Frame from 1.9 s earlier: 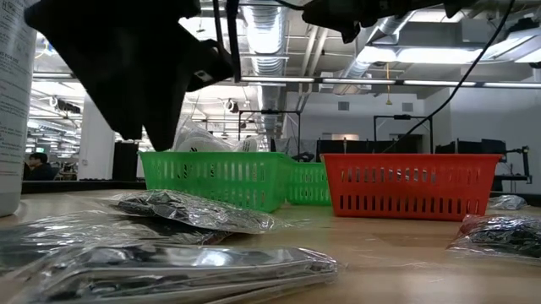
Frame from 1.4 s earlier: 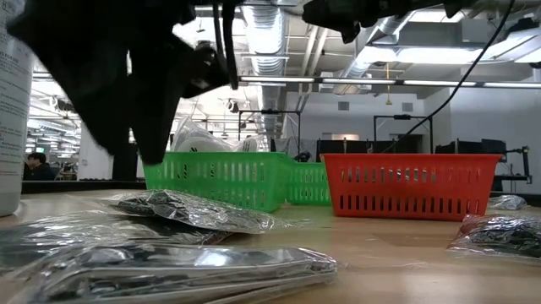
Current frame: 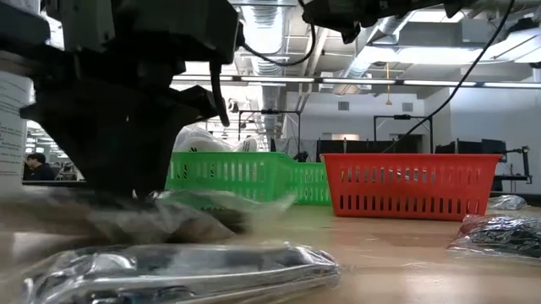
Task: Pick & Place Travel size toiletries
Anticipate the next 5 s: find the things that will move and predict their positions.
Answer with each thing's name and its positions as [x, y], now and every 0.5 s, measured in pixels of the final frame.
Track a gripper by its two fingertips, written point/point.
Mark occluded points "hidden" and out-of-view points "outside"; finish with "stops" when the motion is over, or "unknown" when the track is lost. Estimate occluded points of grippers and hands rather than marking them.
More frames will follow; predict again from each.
plastic-wrapped black oval toiletry: [203, 209] [209, 175] [214, 147] hidden hidden hidden hidden hidden hidden hidden [310, 35]
plastic-wrapped black hairbrush: [91, 220] [82, 229] [74, 237] stops
robot's left gripper: [140, 226]/[116, 233] [144, 215]/[144, 215] [188, 99]/[188, 99] outside outside outside outside outside outside outside outside
robot's right gripper: [302, 12]/[301, 18] [302, 13]/[301, 18] [303, 16]/[302, 21] [303, 16]/[302, 21] outside outside outside outside outside outside [318, 2]/[318, 2]

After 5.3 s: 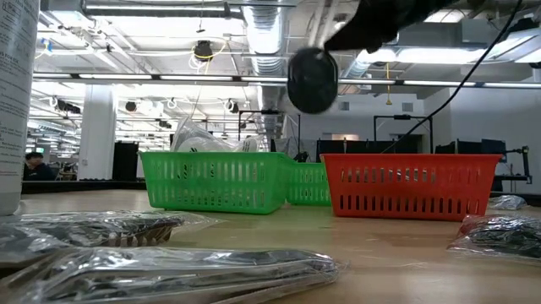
plastic-wrapped black oval toiletry: [313, 79] [321, 108] [329, 133] [329, 143] [318, 160] [319, 164] [316, 176] stops
robot's left gripper: outside outside outside outside outside outside outside outside outside [231, 26]/outside [186, 93]/[159, 75]
robot's right gripper: [323, 49]/[323, 49] [334, 91]/[334, 91] [340, 108]/[340, 108] [341, 121]/[341, 121] [328, 143]/[328, 143] [324, 135]/[325, 136] [319, 99]/[320, 103] [321, 84]/[322, 91] stops

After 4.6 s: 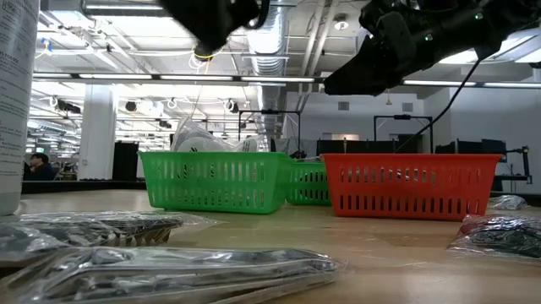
plastic-wrapped black hairbrush: [74, 236] [74, 236] [74, 236] [71, 242] [71, 242] [68, 245] [69, 248] [80, 209] [118, 137] [200, 35] hidden
long clear toiletry packet: [180, 278] [180, 278] [180, 278] [180, 278] [180, 278] [180, 278] [183, 279] [189, 282] [194, 284] stops
robot's left gripper: [212, 41]/[188, 13] [184, 106]/[158, 90] [204, 129]/[161, 104] [211, 167]/[172, 151] [186, 211]/[143, 204] [164, 247]/[110, 248] [152, 272]/[122, 277] [163, 259]/[163, 259] [225, 139]/[225, 139] outside outside

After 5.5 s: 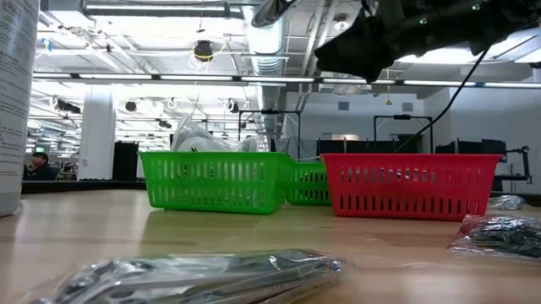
plastic-wrapped black hairbrush: [276, 4] [279, 7] [280, 4] [280, 3] [277, 4] [272, 7] [272, 10] [273, 12] [284, 24] [313, 54] [327, 81]
robot's right gripper: [313, 57]/[315, 66] [309, 14]/[311, 27] outside/[304, 1] outside outside outside/[278, 3] outside/[280, 11] [277, 7]/[277, 9] [281, 15]/[282, 17] [313, 51]/[313, 52] [329, 85]/[330, 86]

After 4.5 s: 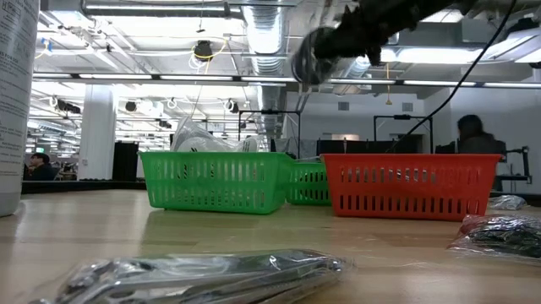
plastic-wrapped black hairbrush: [314, 56] [328, 82] [333, 116] [333, 138] [330, 137] [330, 137] [329, 137] [336, 146] [341, 153] [341, 156] [340, 159]
robot's right gripper: [314, 55]/[315, 55] [330, 87]/[331, 87] [331, 128]/[331, 128] [329, 145]/[329, 144] [328, 145]/[329, 144] [326, 143]/[327, 142] [325, 144]/[327, 140] [330, 148]/[332, 143] [329, 149]/[332, 143] [334, 137]/[335, 132] [385, 158]/[379, 149]

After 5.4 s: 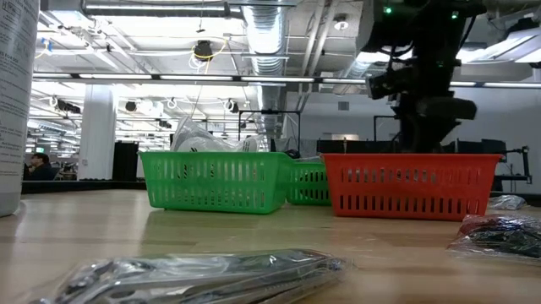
robot's right gripper: [416, 163]/[405, 152] [457, 176]/[441, 166] [478, 174]/[461, 168] [489, 183]/[469, 177] [512, 185]/[488, 180] [515, 184]/[490, 180] [519, 187]/[494, 184] [539, 213]/[508, 206] [533, 215]/[504, 209] [518, 212]/[513, 211] [482, 198]/[482, 198]

